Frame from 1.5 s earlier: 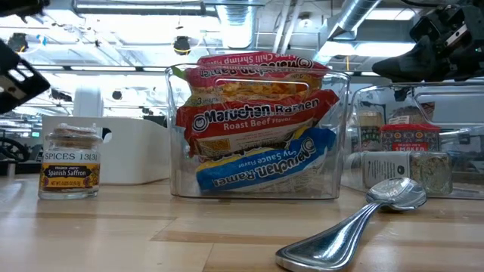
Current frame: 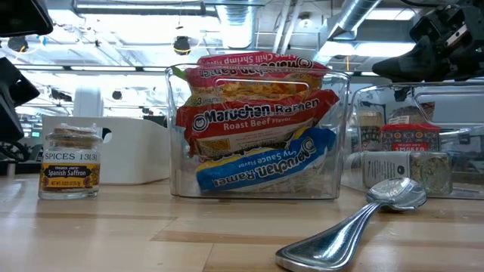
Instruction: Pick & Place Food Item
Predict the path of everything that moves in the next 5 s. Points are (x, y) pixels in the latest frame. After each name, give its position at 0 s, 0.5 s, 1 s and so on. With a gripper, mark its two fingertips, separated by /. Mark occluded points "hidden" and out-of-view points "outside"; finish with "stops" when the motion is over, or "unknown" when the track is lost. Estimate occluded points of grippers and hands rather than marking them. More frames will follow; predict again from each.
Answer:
glass saffron jar: (70, 162) (70, 162) (70, 162) (71, 162) (73, 162) (73, 162) (73, 162) (75, 162) (81, 162) (87, 162) (90, 162)
robot's left gripper: (11, 140)/(11, 140) outside (38, 164)/outside (70, 148)/(18, 138) (98, 168)/(65, 169) (100, 174)/(65, 174) (97, 182)/(58, 182) (106, 178)/(77, 183) (121, 177)/(103, 181) (111, 187)/(86, 194) (104, 186)/(71, 194)

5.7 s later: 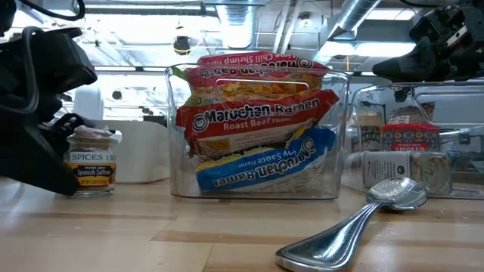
glass saffron jar: (90, 162) (90, 162) (90, 162) (90, 162) (92, 155) (94, 148) (106, 58) hidden hidden hidden hidden
robot's left gripper: (107, 187)/(80, 192) (114, 183)/(79, 191) (116, 181)/(79, 188) (111, 181)/(86, 186) (110, 182)/(89, 185) (112, 178)/(93, 177) (127, 90)/(110, 65) outside outside outside outside
robot's right gripper: (371, 70)/(371, 70) (371, 70)/(371, 70) (371, 70)/(371, 70) (371, 70)/(371, 70) (371, 70)/(371, 70) (371, 70)/(371, 70) (371, 70)/(371, 70) (371, 70)/(371, 70) (371, 70)/(371, 70) (370, 71)/(369, 71) (370, 40)/(370, 40)

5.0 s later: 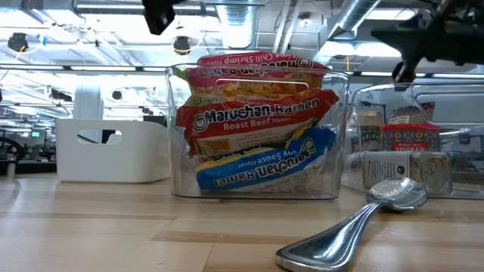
glass saffron jar: hidden (216, 5) (220, 3) (226, 3) (239, 12) (250, 20) stops
robot's left gripper: outside (224, 16)/outside (228, 13)/outside (231, 12)/outside (252, 32)/(253, 7) (257, 34)/(258, 8) (258, 32)/(259, 6) (258, 31)/(259, 5) (258, 31)/(259, 6) stops
robot's right gripper: (370, 36)/(370, 36) (368, 41)/(368, 41) (375, 7)/(375, 7) (343, 4)/(343, 4) outside outside/(271, 7) outside/(255, 16) outside/(249, 21) outside/(248, 20) outside/(248, 21) outside/(239, 30)

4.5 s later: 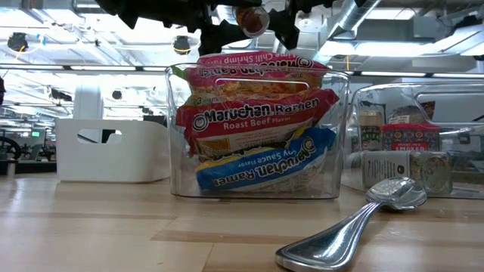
glass saffron jar: (252, 18) (251, 20) (250, 20) (250, 20) (253, 21) (262, 22) (291, 17) (326, 28) (362, 39) (389, 60) (402, 98)
robot's right gripper: outside/(248, 21) outside/(239, 30) outside/(240, 23) (241, 1)/(241, 23) (241, 1)/(242, 23) (246, 3)/(246, 24) outside/(274, 19) (322, 21)/(324, 38) (351, 33)/(358, 47) (359, 50)/(371, 60) (368, 89)/(386, 95)

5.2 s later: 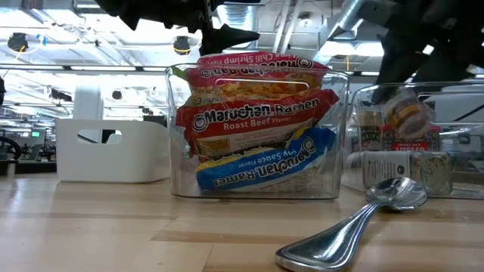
glass saffron jar: (406, 113) (394, 124) (396, 126) (386, 132) stops
robot's left gripper: (259, 34)/outside (259, 34)/outside (259, 34)/outside (259, 34)/outside (259, 33)/outside (260, 30)/outside outside outside outside outside outside
robot's right gripper: (369, 101)/(388, 107) (358, 111)/(379, 118) (354, 115)/(375, 122) (354, 116)/(382, 125) (356, 99)/(379, 107) (359, 58)/(366, 63) (366, 39)/(366, 40) (366, 40)/(366, 40) (367, 40)/(367, 40) (368, 40)/(368, 40) (377, 46)/(377, 46)

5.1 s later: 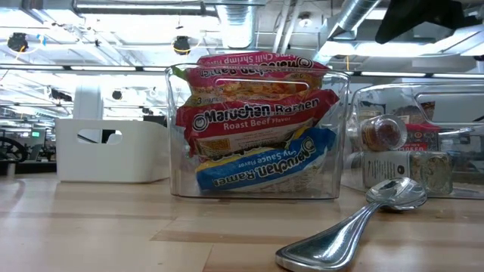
glass saffron jar: (383, 134) (383, 134) (383, 134) (383, 134) (383, 134) (383, 134) (378, 134) (371, 136) (363, 138) (357, 139) (357, 139)
clear bin of ramen packets: (257, 131) (257, 131) (257, 131) (257, 131) (257, 131) (257, 131) (257, 131) (257, 131) (257, 131) (259, 132) (267, 135)
clear bin of spices: (423, 141) (423, 141) (423, 141) (423, 141) (423, 141) (423, 141) (420, 141) (416, 142) (412, 143) stops
robot's left gripper: outside outside (50, 99)/(50, 99) (90, 104)/(90, 104) (98, 105)/(98, 105) (59, 103)/(59, 103) (54, 16)/(54, 16) outside outside (206, 71)/(206, 71) (232, 90)/(232, 90)
robot's right gripper: (376, 44)/(376, 44) (373, 42)/(373, 42) (379, 33)/(379, 33) outside outside outside (468, 115)/(468, 115) (439, 118)/(439, 118) (463, 92)/(463, 92) (473, 52)/(473, 52) (454, 41)/(454, 41)

